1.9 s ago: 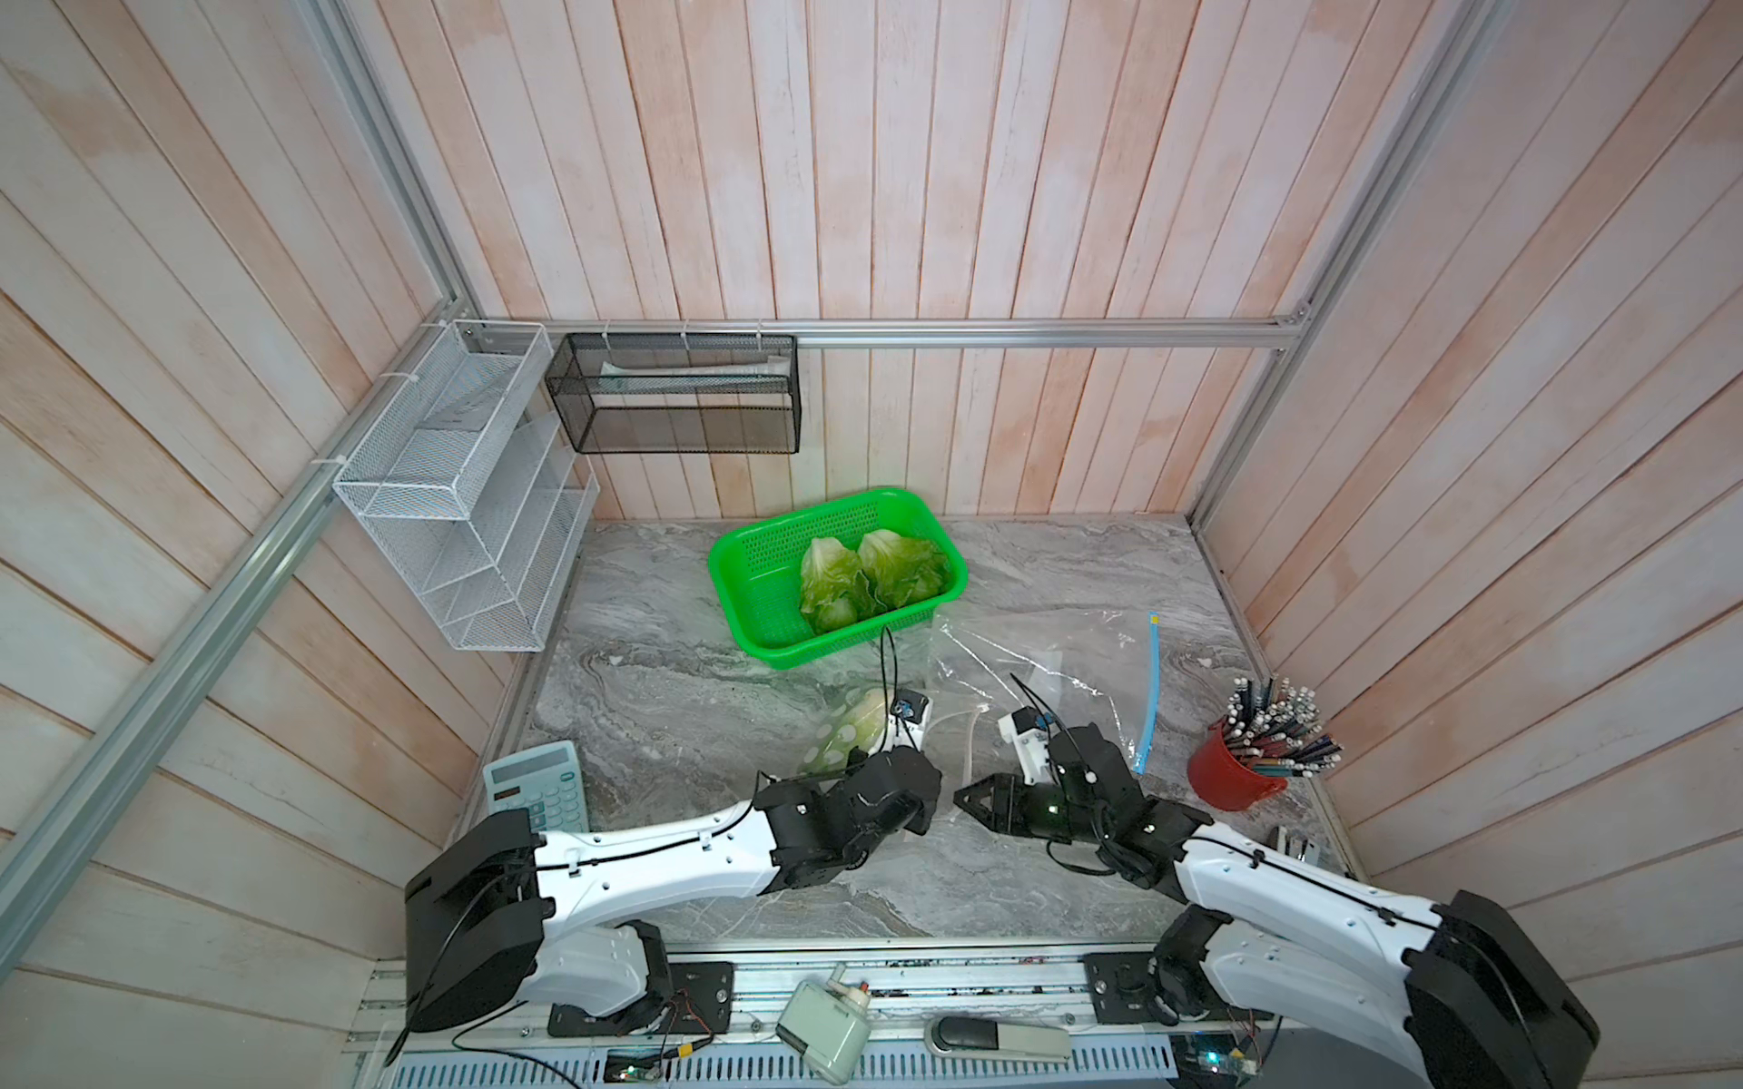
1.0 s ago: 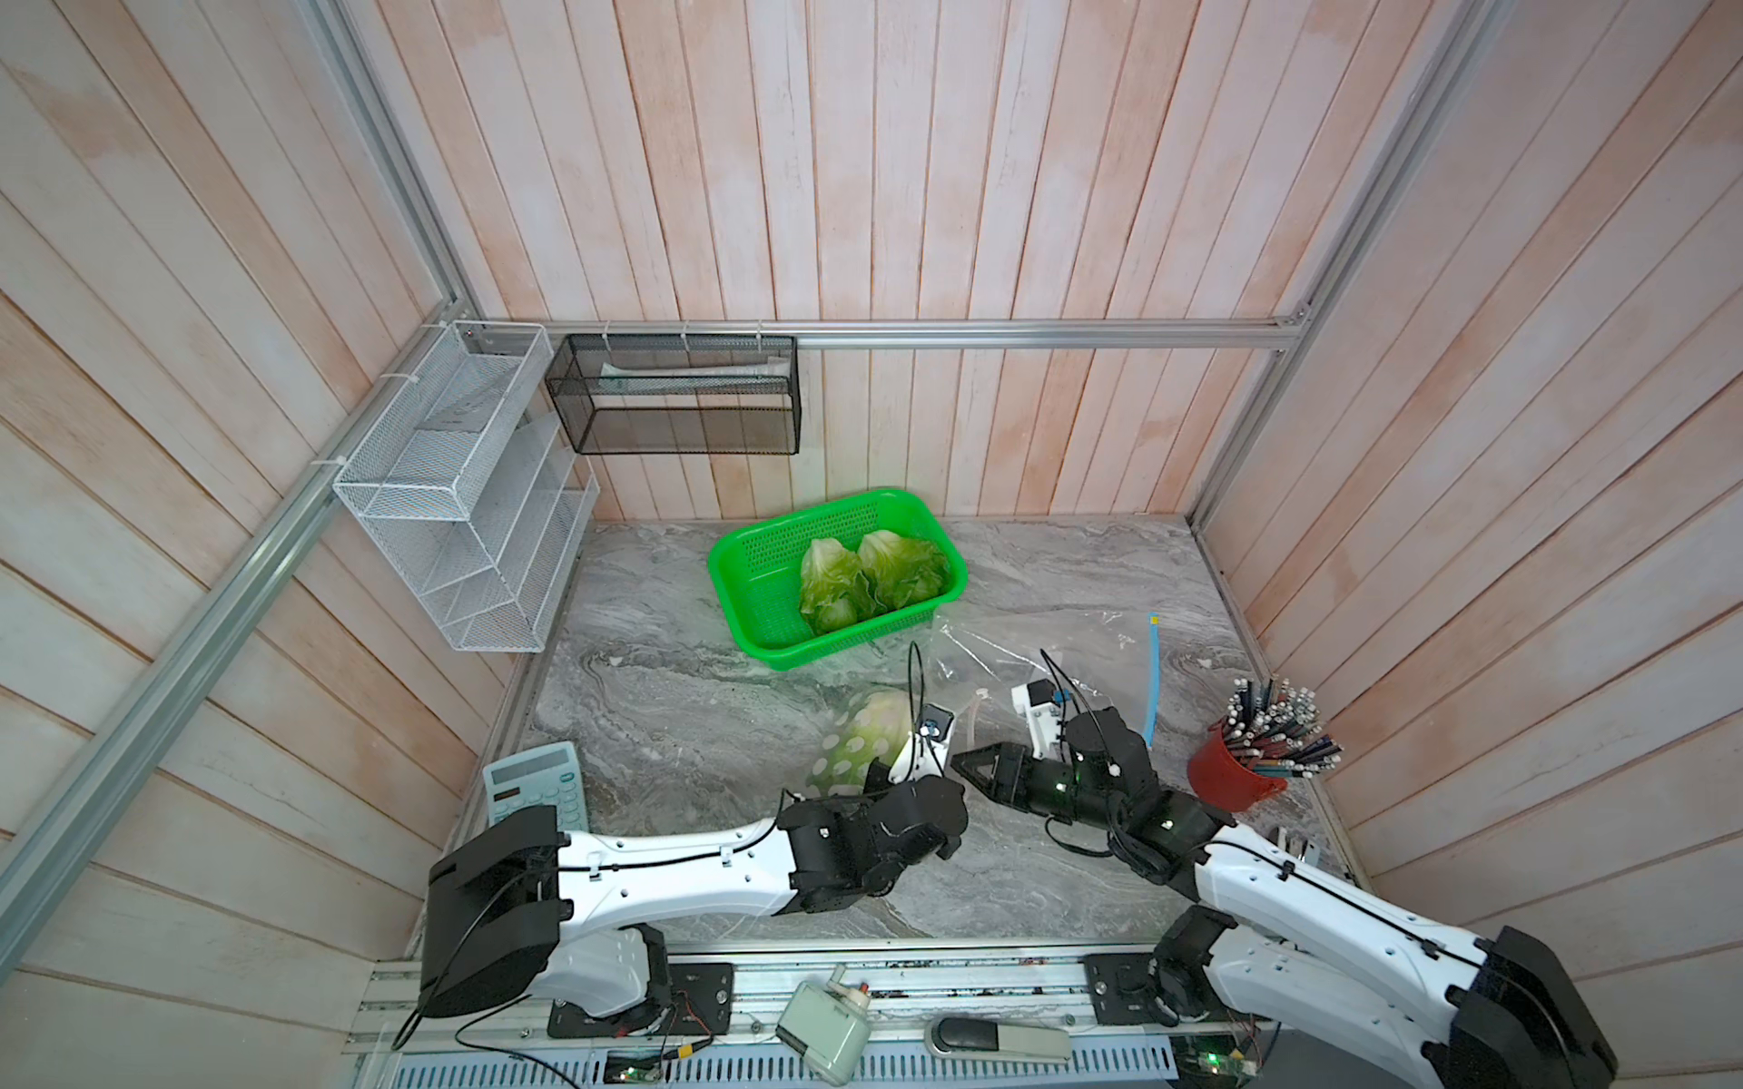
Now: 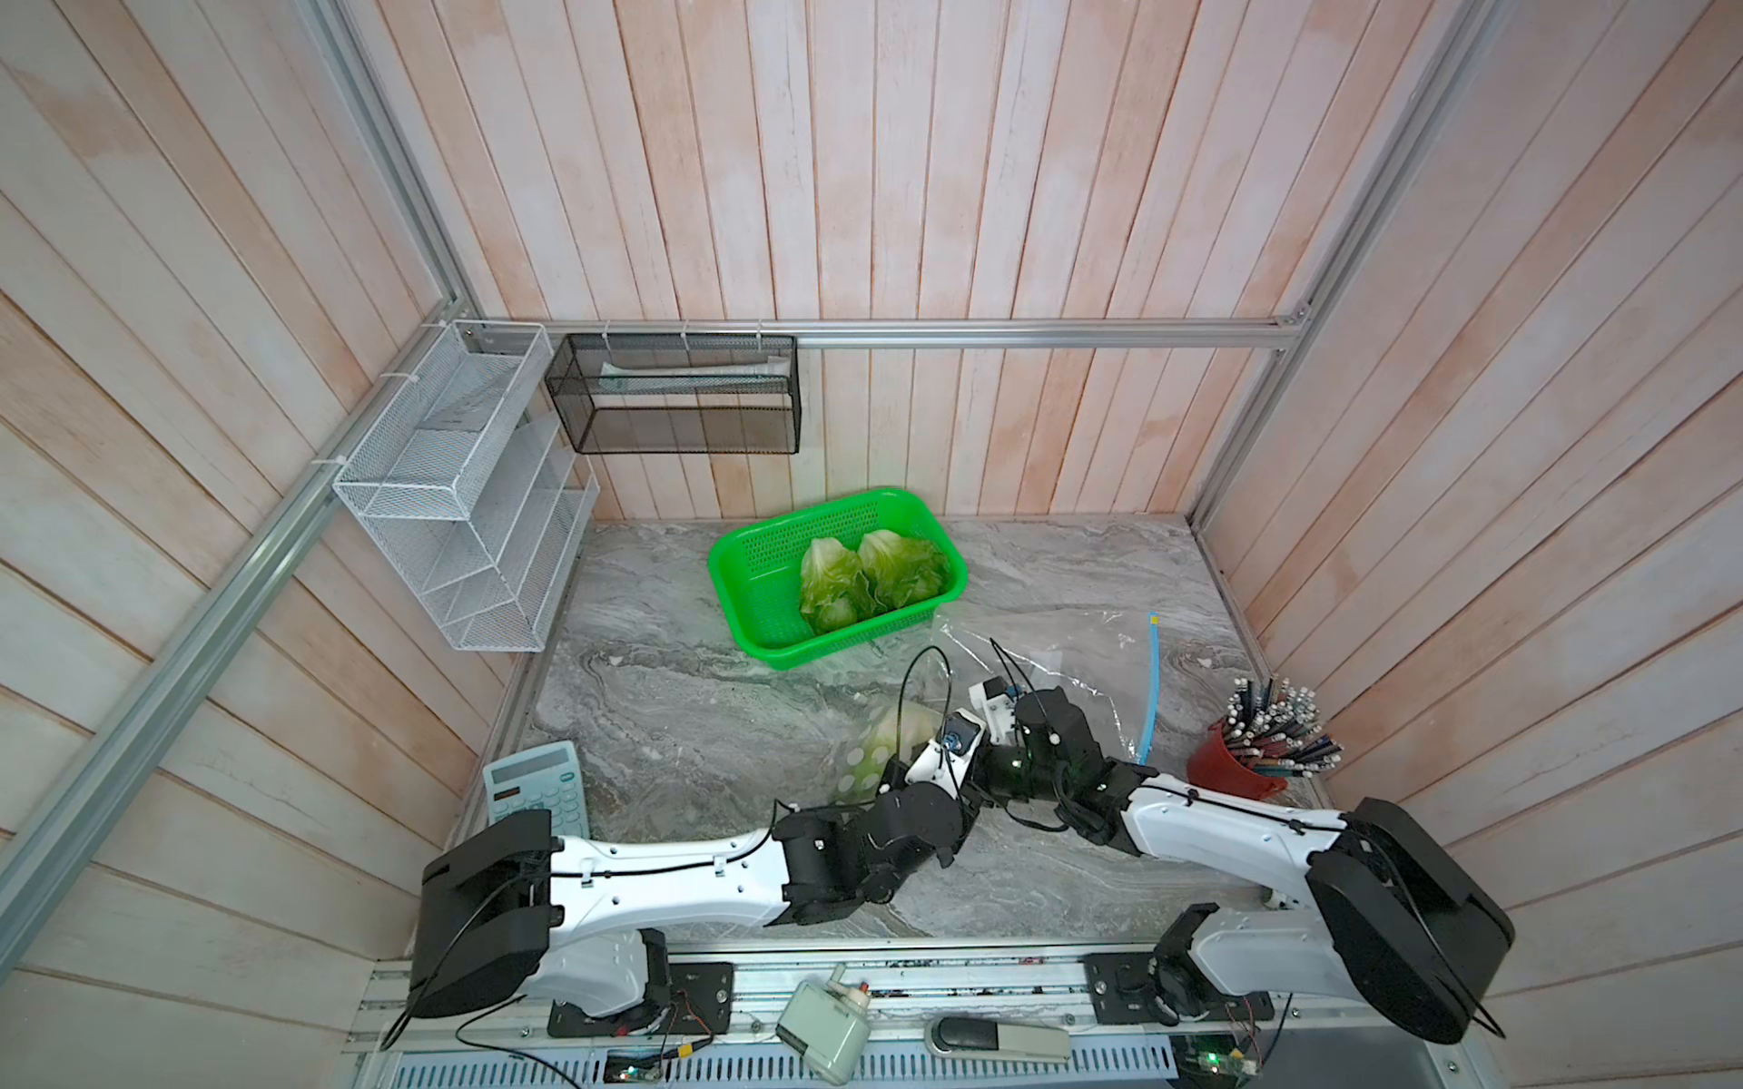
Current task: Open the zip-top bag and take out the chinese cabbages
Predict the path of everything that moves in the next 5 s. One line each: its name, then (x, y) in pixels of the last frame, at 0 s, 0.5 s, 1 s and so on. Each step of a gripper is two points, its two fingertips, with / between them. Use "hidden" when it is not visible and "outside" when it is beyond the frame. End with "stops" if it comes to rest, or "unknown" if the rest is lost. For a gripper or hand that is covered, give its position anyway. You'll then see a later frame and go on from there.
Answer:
robot's left gripper: (965, 754)/(967, 755) (983, 768)/(984, 768) (950, 763)/(996, 805) (854, 750)/(927, 776) (779, 776)/(835, 769) (814, 791)/(849, 783) (836, 790)/(848, 787) (852, 779)/(853, 779) (879, 768)/(879, 768) (886, 768)/(887, 768) (880, 753)/(881, 753)
robot's right gripper: (912, 753)/(933, 770) (900, 763)/(926, 784) (893, 767)/(920, 787) (896, 778)/(922, 793) (895, 784)/(922, 796) (889, 781)/(916, 792) (887, 781)/(913, 791) (887, 779)/(912, 789) (886, 777)/(912, 790) (886, 777)/(910, 791) (883, 772)/(899, 780)

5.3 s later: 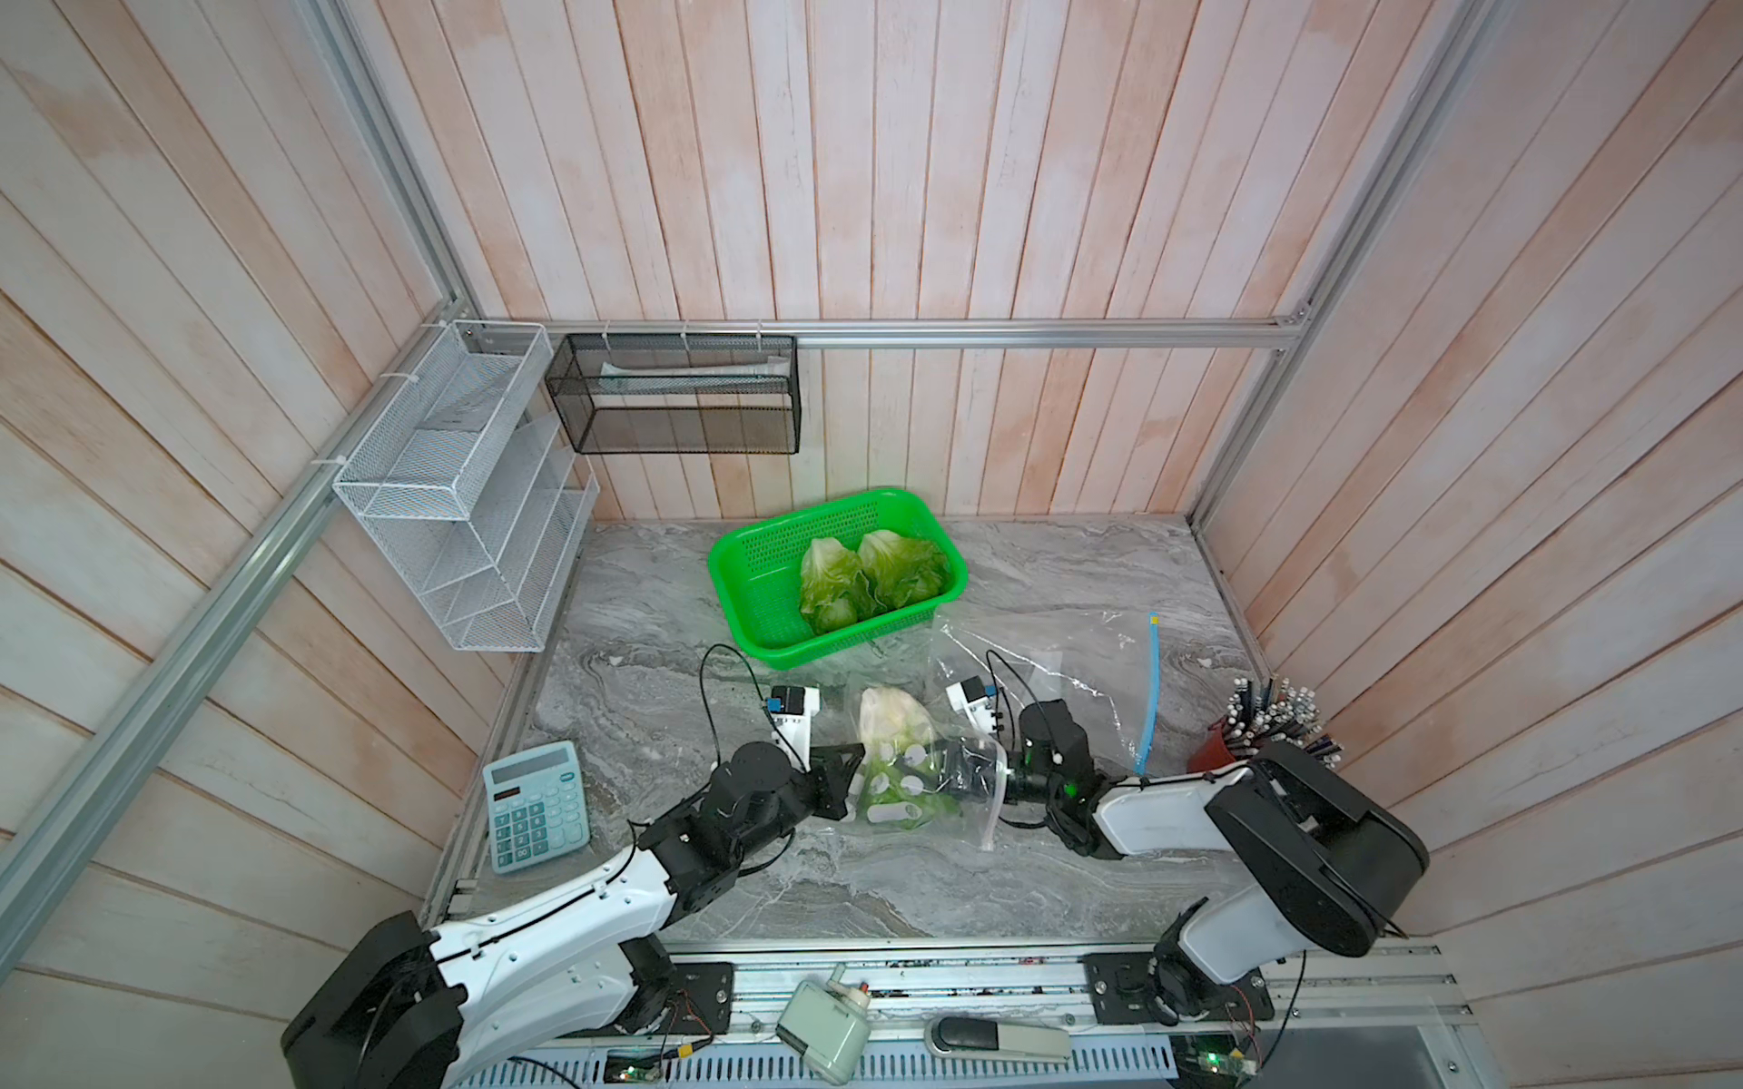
chinese cabbage: (899, 757) (915, 747) (937, 754) (962, 769) (949, 789) (937, 802) (935, 812) (932, 825) (948, 770) (890, 615) (812, 574)
clear zip-top bag with pink dots and zipper: (907, 760) (898, 747) (869, 754) (848, 757) (841, 759) (836, 756) (834, 751) (833, 753) (831, 773) stops
robot's left gripper: (863, 749)/(864, 749) (847, 744)/(848, 744) (808, 753)/(809, 753) (775, 757)/(776, 757) (763, 755)/(764, 754) (758, 738)/(759, 737) (760, 739)/(761, 739) (758, 731)/(759, 731) (742, 756)/(743, 756) stops
robot's right gripper: (896, 762)/(906, 768) (909, 755)/(918, 759) (935, 758)/(943, 762) (969, 764)/(978, 768) (950, 786)/(959, 789) (946, 799)/(952, 799) (950, 809)/(951, 809) (941, 822)/(941, 824) (963, 768)/(958, 764) (895, 620)/(903, 623) (803, 572)/(817, 576)

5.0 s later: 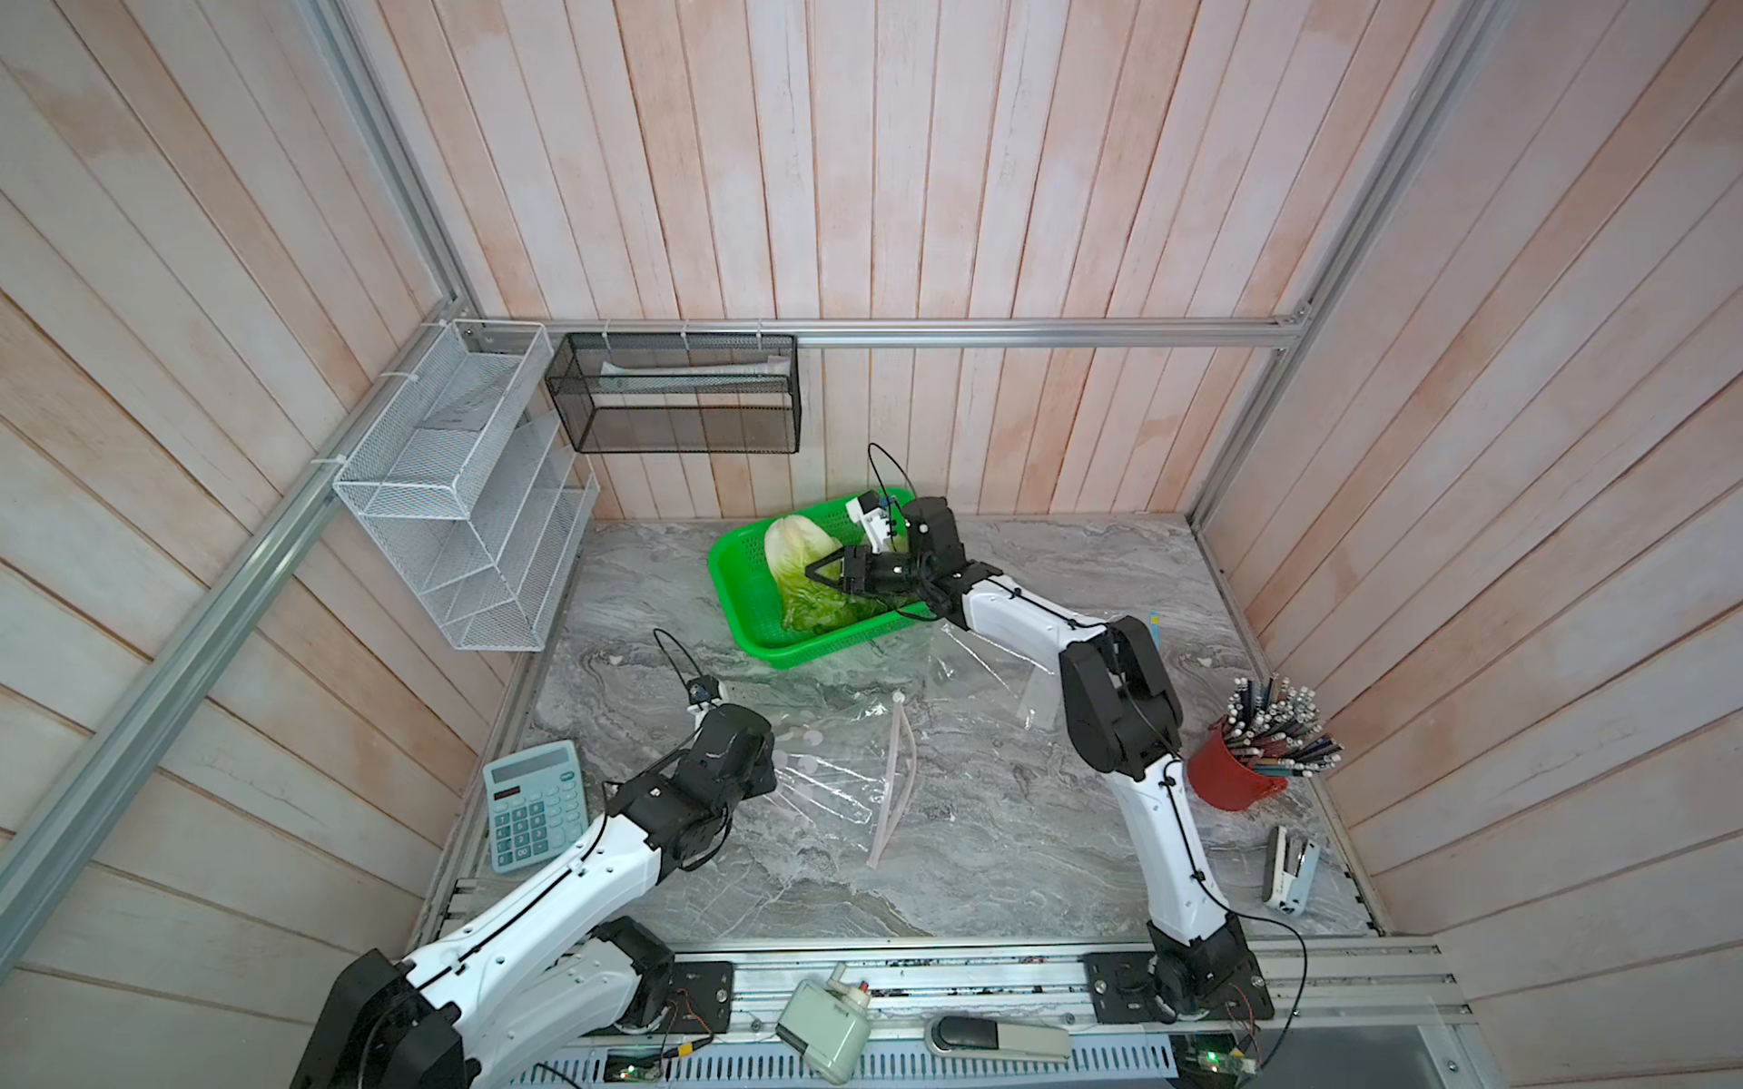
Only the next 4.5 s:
chinese cabbage: (812, 574) (784, 583) (778, 598) stops
robot's left gripper: (745, 751)/(746, 751) (745, 749)/(746, 749) (745, 745)/(746, 745) (743, 735)/(744, 734) (761, 745)/(777, 739) (699, 723)/(766, 702) (617, 704)/(687, 679) (601, 689)/(669, 671) (626, 665)/(694, 659) (635, 661)/(701, 656)
robot's right gripper: (803, 572)/(817, 576) (774, 573)/(803, 578) (796, 550)/(841, 553) (946, 575)/(996, 575) (1049, 612)/(1102, 616) (1078, 635)/(1141, 633) (1112, 658)/(1180, 664) stops

